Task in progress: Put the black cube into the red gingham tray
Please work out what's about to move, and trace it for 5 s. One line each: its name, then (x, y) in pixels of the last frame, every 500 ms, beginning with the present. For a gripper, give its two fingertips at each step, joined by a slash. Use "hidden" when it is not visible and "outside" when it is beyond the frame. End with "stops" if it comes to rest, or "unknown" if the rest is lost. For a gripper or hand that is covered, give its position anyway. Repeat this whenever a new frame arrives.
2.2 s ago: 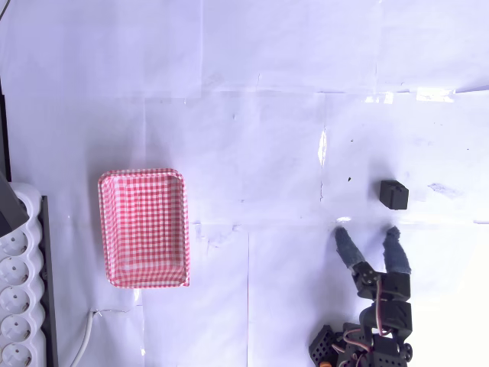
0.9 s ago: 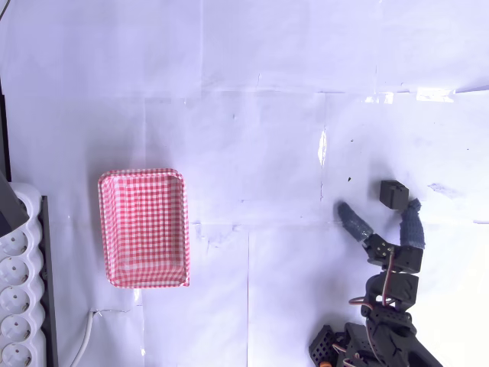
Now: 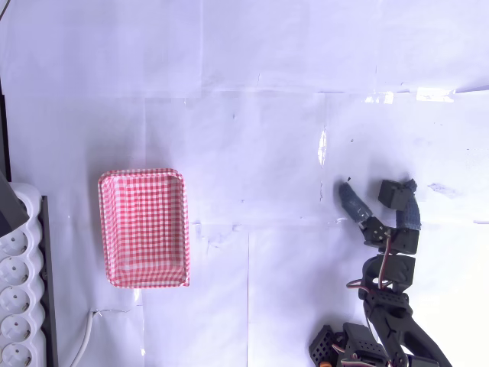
black cube: (393, 195) (393, 195) (394, 191) (339, 215) (232, 234) (150, 241) (132, 240) (136, 241) (142, 244) stops
gripper: (343, 183)/(412, 180) (371, 173)/(411, 177) (375, 171)/(408, 173) (315, 206)/(348, 203) (214, 231)/(244, 218) (138, 242)/(162, 220) (118, 246)/(140, 215) (118, 266)/(148, 223) (127, 300)/(167, 242) (317, 257)/(334, 242) (352, 256)/(365, 250)

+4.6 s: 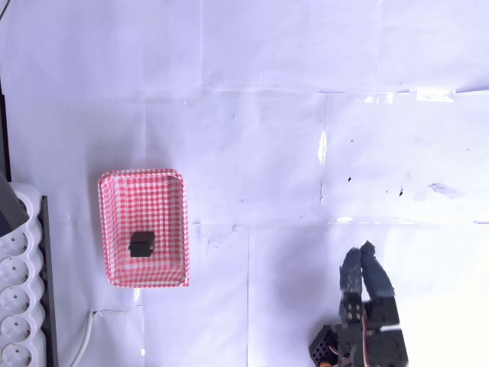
gripper: (355, 248)/(368, 242) (351, 258)/(364, 252) (347, 267)/(360, 261) (345, 273)/(358, 267) stops

